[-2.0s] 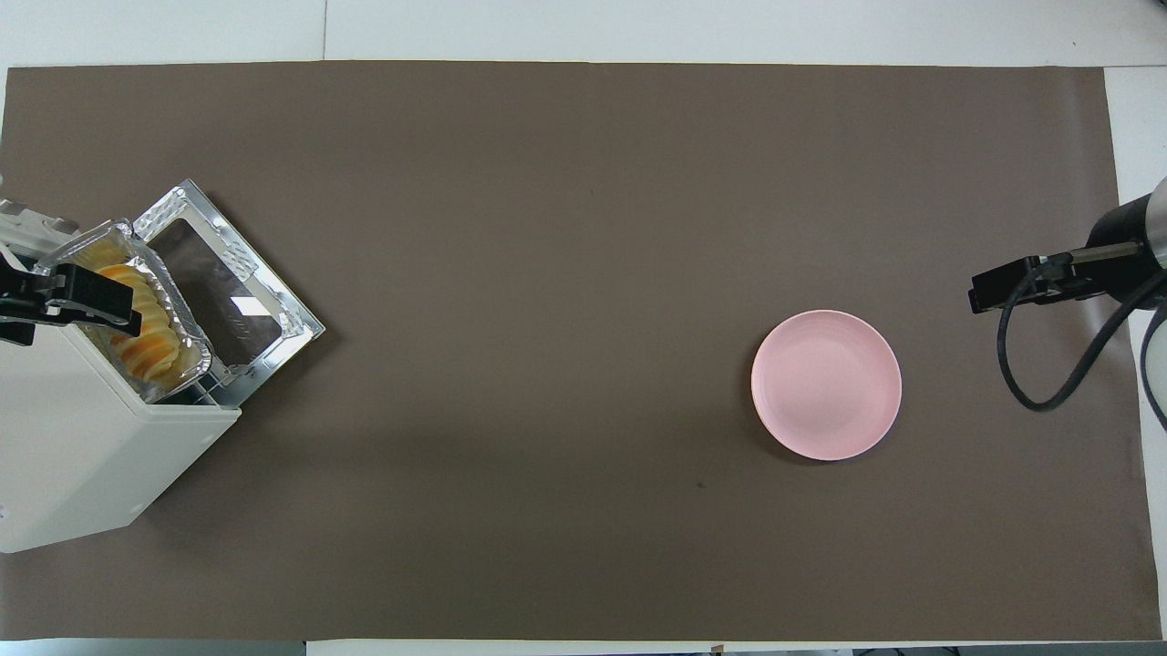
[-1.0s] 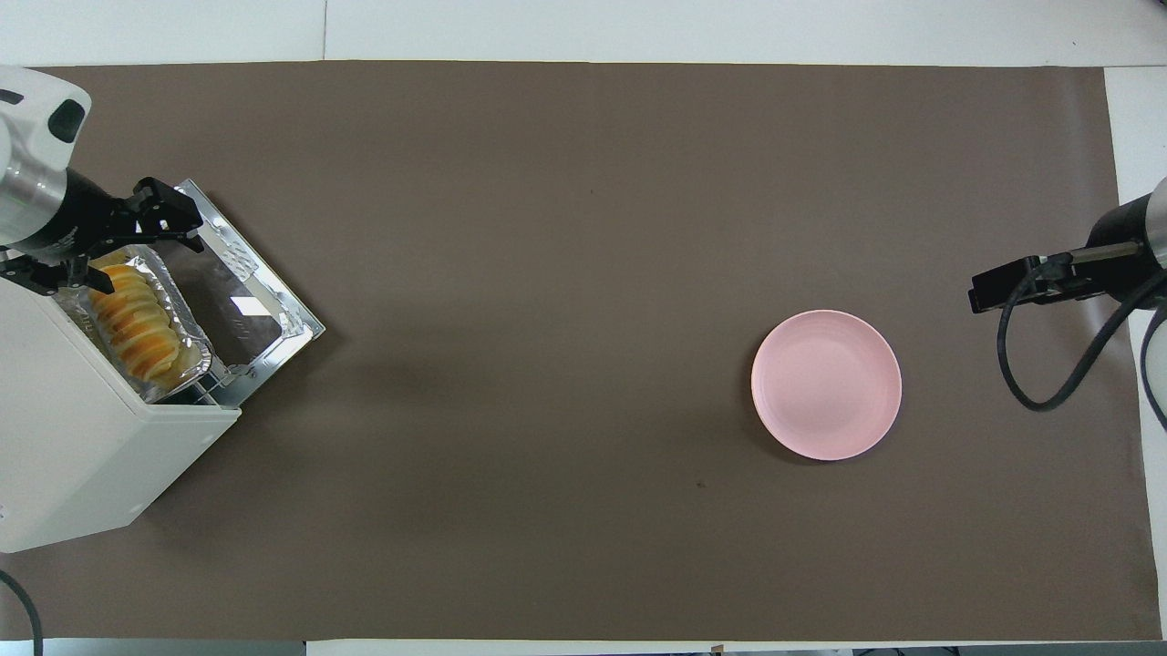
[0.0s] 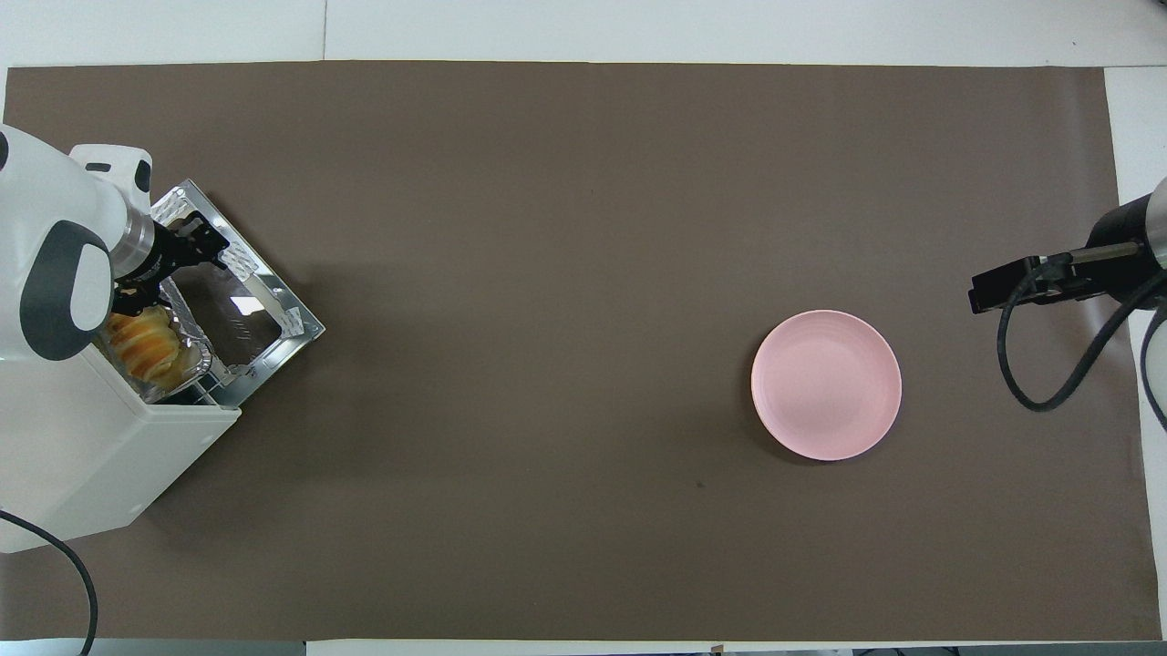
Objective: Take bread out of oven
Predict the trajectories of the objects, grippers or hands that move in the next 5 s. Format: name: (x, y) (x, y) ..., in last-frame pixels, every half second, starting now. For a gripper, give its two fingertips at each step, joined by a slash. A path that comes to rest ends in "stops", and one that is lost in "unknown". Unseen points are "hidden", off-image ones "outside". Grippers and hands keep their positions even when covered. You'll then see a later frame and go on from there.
foil tray: (131, 310) (146, 306) (364, 265) (543, 304) (562, 316) (563, 317) (563, 317) (563, 317) (563, 317) (564, 316) (586, 298)
golden bread loaf: (137, 321) (150, 314) (366, 267) (543, 307) (562, 321) (563, 323) (563, 323) (563, 323) (563, 323) (564, 322) (588, 302)
robot's left gripper: (215, 260)/(167, 297) (195, 288)/(194, 289) (392, 239)/(391, 239) (589, 314)/(587, 314) (610, 316)/(601, 316) (542, 250)/(472, 264) (163, 262)/(67, 279) (147, 326)/(50, 337) stops
robot's right gripper: (1075, 288)/(979, 301) (1078, 288)/(981, 300) (1082, 288)/(985, 300) (1083, 289)/(986, 301) (1078, 292)/(981, 304) (999, 290)/(906, 305) (791, 289)/(711, 292) (667, 295)/(597, 292) (650, 286)/(587, 283) (622, 289)/(605, 289) (627, 279)/(626, 279)

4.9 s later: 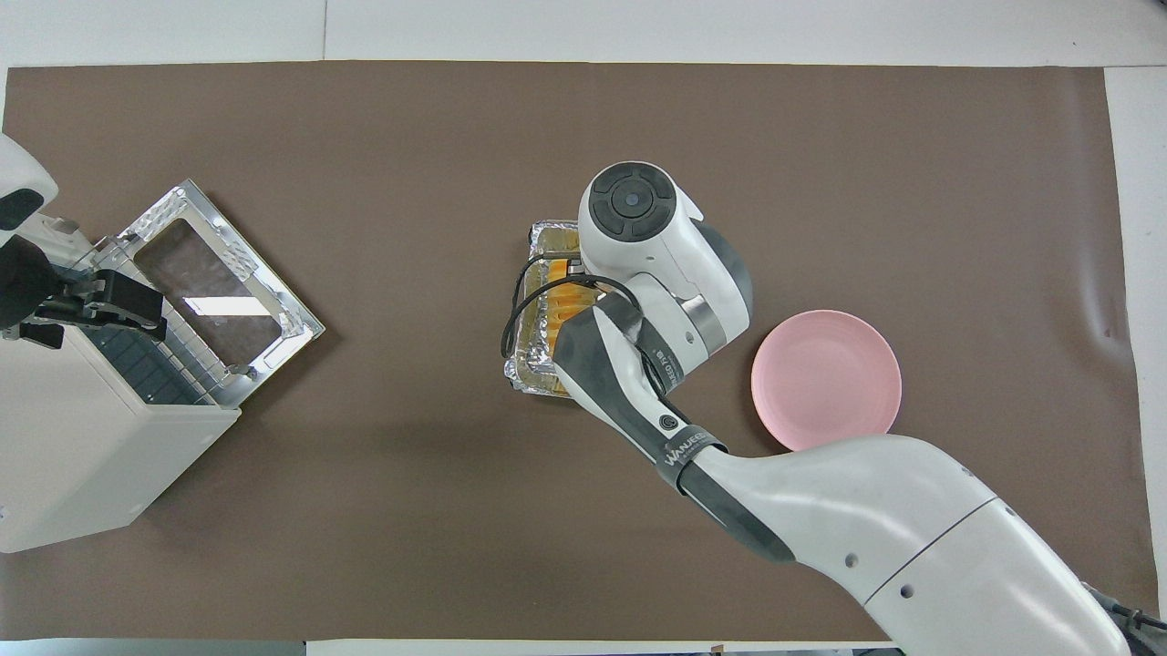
foil tray: (567, 312) (687, 233) (759, 215) (790, 208) stops
golden bread loaf: (569, 315) (687, 239) (755, 221) (785, 216) (784, 219) (784, 219) (789, 222) (824, 258) (828, 374) (819, 395) (814, 400)
robot's right gripper: (619, 284)/(618, 284) (755, 194)/(754, 194) (821, 172)/(821, 172) (828, 176)/(809, 181) (818, 175)/(767, 187) (798, 191)/(754, 204) (791, 205)/(781, 208) (824, 236)/(817, 237) (828, 353)/(821, 354) (820, 388)/(813, 389) (818, 379)/(801, 383)

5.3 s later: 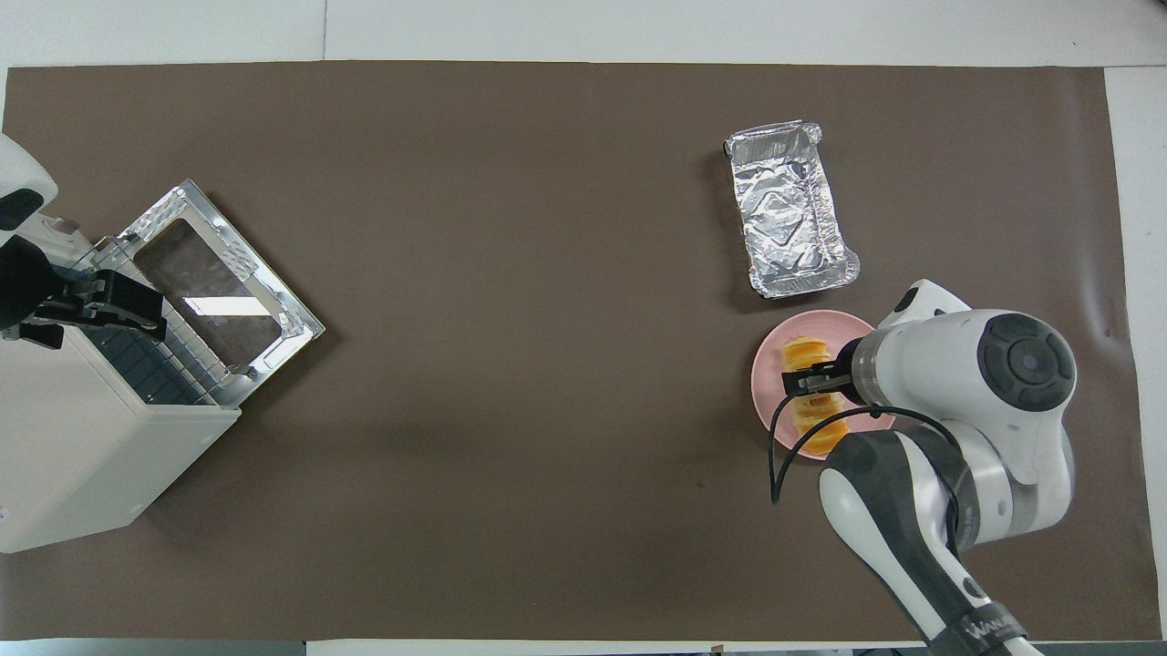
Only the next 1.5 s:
robot's right gripper: (842, 369)/(796, 378) (951, 313)/(873, 331) (1093, 323)/(999, 339) (1119, 309)/(1021, 326)

